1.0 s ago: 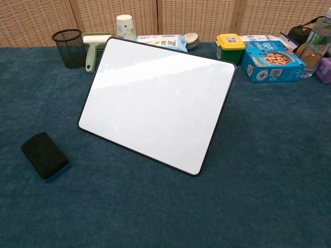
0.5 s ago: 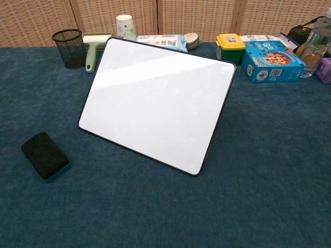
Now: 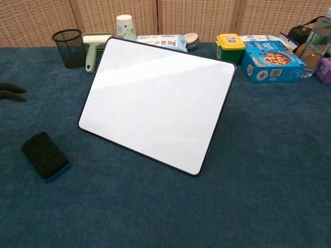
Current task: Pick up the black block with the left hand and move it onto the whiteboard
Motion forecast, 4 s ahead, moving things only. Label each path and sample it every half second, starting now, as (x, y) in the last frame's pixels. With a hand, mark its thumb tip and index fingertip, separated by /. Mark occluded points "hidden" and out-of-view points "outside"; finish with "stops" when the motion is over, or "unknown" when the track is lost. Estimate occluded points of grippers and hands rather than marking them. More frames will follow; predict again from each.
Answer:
black block with blue base: (46, 157) (46, 157) (46, 157) (45, 155) (44, 151) (75, 95) (123, 74) (137, 76) (138, 79)
left robot hand: (0, 152)/(26, 100) (0, 182)/(64, 129) (20, 188)/(75, 144) (32, 183)/(68, 156) (40, 172)/(64, 148) (73, 118)/(90, 88) (126, 96)/(139, 69) (138, 95)/(157, 63) (139, 96)/(174, 39)

